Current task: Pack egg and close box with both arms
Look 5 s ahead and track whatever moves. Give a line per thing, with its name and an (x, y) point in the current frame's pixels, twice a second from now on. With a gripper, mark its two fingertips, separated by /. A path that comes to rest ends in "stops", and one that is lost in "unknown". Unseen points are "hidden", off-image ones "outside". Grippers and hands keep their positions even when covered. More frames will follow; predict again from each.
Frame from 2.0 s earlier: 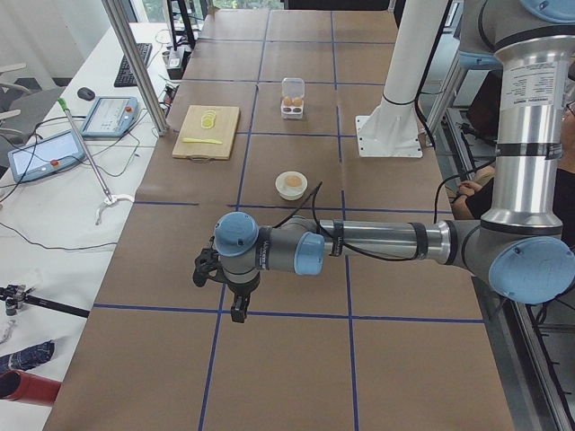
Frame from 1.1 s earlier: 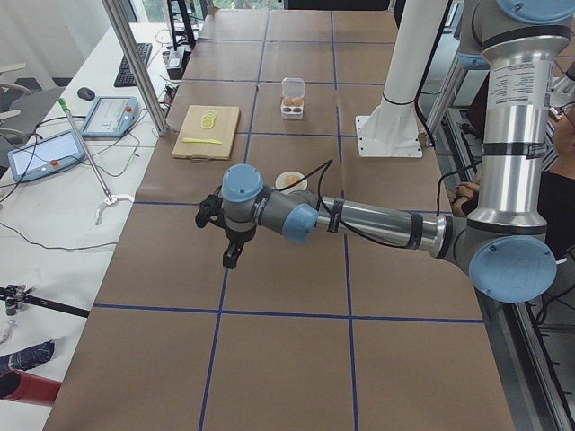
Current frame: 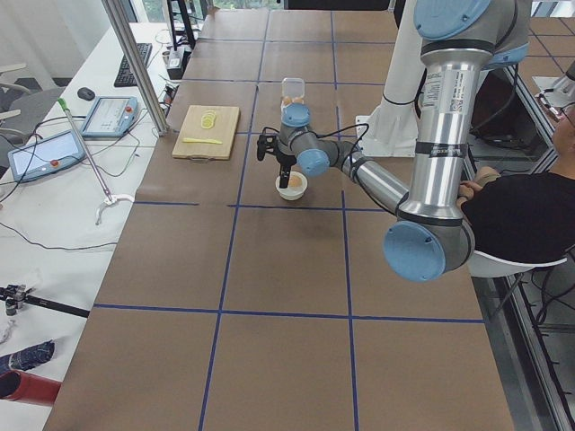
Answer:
brown egg: (293, 181) (293, 181) (293, 181) (293, 181) (293, 181) (293, 181) (293, 181) (293, 181) (291, 178) (284, 159) (282, 136)
left gripper: (283, 188)/(285, 182) (288, 190)/(289, 184) (291, 192)/(292, 185) (291, 194)/(293, 187) (293, 194)/(294, 188) (294, 195)/(294, 188) (294, 194)/(295, 188) (294, 194)/(295, 188) (292, 189)/(293, 184) (285, 167)/(286, 163) (283, 143)/(285, 138)

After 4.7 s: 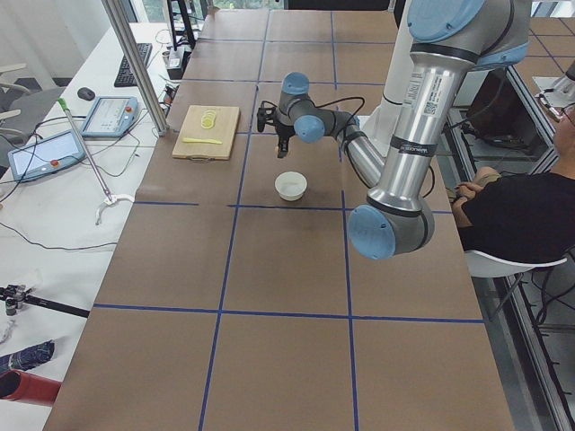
brown egg: (280, 150) (284, 123) (287, 98) (287, 101) (287, 103) hidden hidden hidden hidden hidden hidden
left gripper: (281, 157)/(283, 153) (285, 130)/(287, 125) (289, 104)/(290, 100) (290, 107)/(291, 103) (290, 110)/(290, 105) (282, 109)/(283, 104) (267, 114)/(269, 110) (243, 127)/(246, 122) (219, 139)/(222, 135) (213, 156)/(215, 151) (208, 183)/(207, 177)
right gripper: outside outside outside outside outside outside outside outside (296, 71)/(296, 67) (294, 74)/(294, 70) (285, 66)/(285, 63)

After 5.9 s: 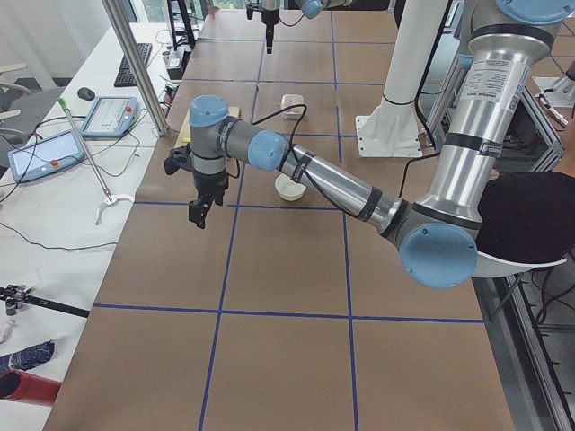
left gripper: (199, 228)/(195, 222) (210, 266)/(213, 262) (219, 295)/(226, 292) (225, 305)/(232, 301) (231, 314)/(238, 311) (232, 317)/(240, 313) (235, 318)/(241, 314) (237, 320)/(242, 315) stops
right gripper: (270, 54)/(270, 50) (271, 29)/(271, 26) (271, 12)/(272, 9) outside outside outside outside outside outside outside outside

